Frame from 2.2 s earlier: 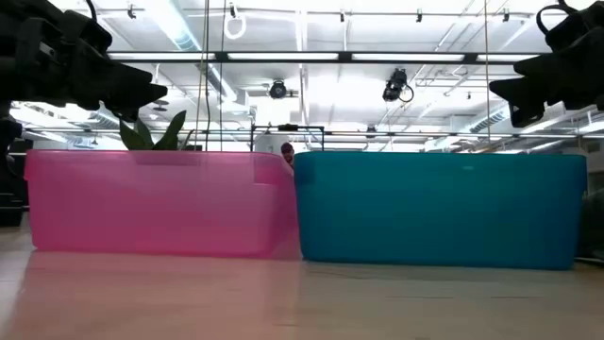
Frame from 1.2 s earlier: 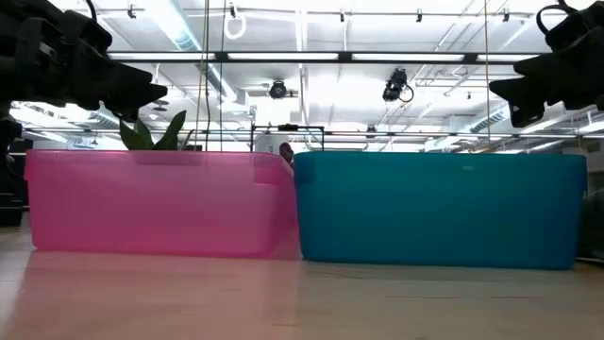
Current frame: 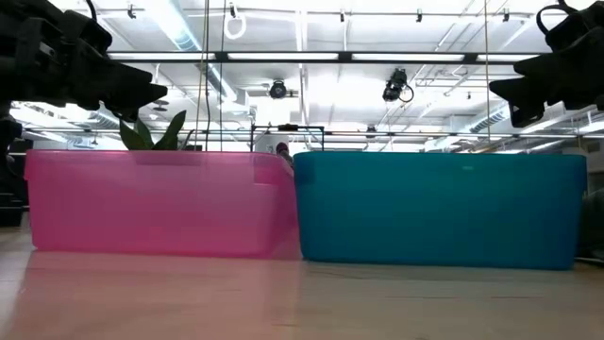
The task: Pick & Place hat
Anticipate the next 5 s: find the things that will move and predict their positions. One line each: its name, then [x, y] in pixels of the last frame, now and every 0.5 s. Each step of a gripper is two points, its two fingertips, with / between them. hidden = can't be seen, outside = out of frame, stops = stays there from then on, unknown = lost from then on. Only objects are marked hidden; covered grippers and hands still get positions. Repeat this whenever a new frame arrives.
robot's right gripper: [503, 75]/[482, 91] [503, 75]/[482, 91] [499, 76]/[480, 91] outside outside outside outside outside outside outside outside

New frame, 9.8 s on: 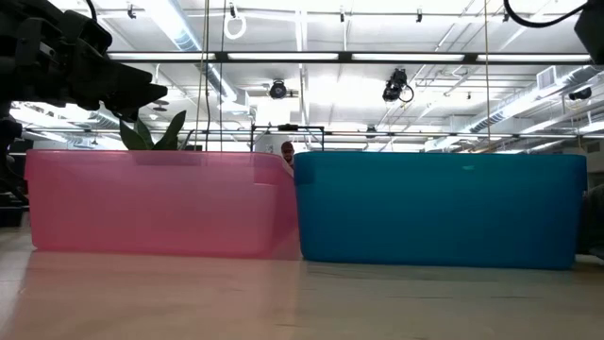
dark grey cap: [597, 221] [602, 218] hidden hidden hidden [405, 151] [415, 179] [426, 208] [434, 229] stops
robot's right gripper: outside outside outside outside [430, 55]/[430, 55] [394, 130]/[394, 130] [390, 174]/[389, 174] [391, 174]/[388, 176] [387, 152]/[385, 160] [362, 157]/[377, 163] [375, 169]/[390, 171]

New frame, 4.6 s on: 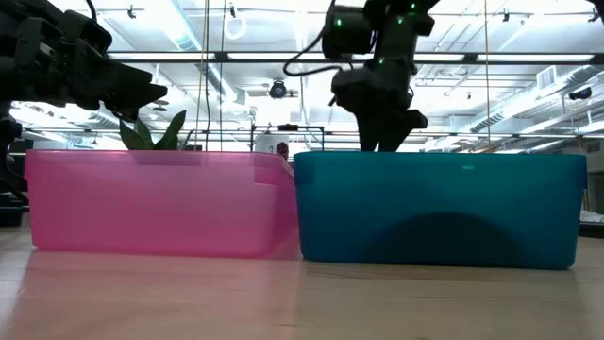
dark soft fabric hat: hidden hidden hidden hidden hidden hidden [376, 105] [388, 119] [400, 132] [398, 146] [395, 161]
robot's right gripper: [361, 159]/[376, 164] [378, 170]/[394, 171] [379, 185]/[395, 185] [401, 211]/[416, 210] [406, 210]/[407, 210] [397, 152]/[398, 152] [381, 101]/[381, 101] [384, 78]/[384, 78] [378, 136]/[378, 136] [375, 180]/[375, 180] [376, 182]/[376, 182]

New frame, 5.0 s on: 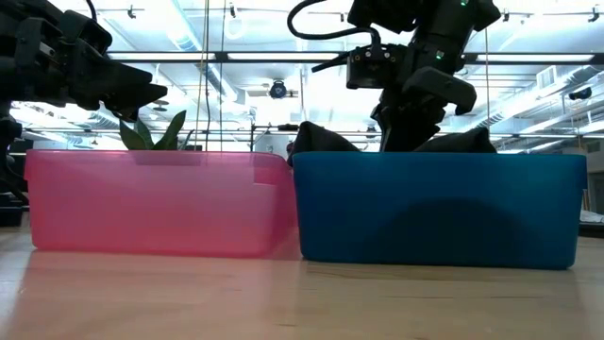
robot's right gripper: [376, 182]/[376, 182] [375, 183]/[375, 182] [375, 172]/[372, 172] [358, 125]/[358, 127] [311, 79]/[318, 80] [301, 63]/[312, 68] [327, 60]/[334, 67] [335, 86]/[341, 93] [326, 117]/[334, 123] [311, 154]/[317, 160] [305, 186]/[310, 192]

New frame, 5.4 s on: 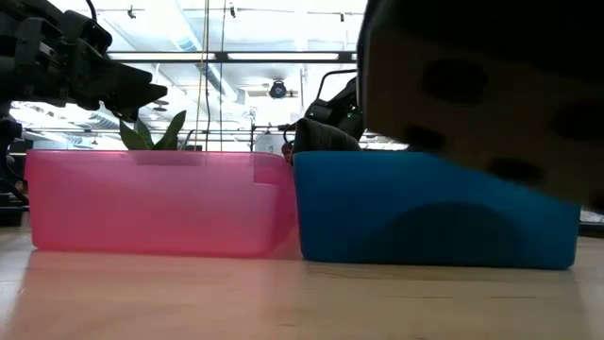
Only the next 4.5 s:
tan brimmed hat: hidden hidden [300, 147] [260, 131] [205, 122] [200, 180] [189, 213] [187, 219] stops
robot's right gripper: [303, 199]/[308, 203] [306, 201]/[306, 201] [313, 155]/[313, 155] [274, 86]/[274, 86] [221, 104]/[221, 104] [228, 152]/[228, 152] [228, 167]/[229, 168] [218, 148]/[223, 154] [228, 143]/[234, 148] [255, 82]/[259, 91]

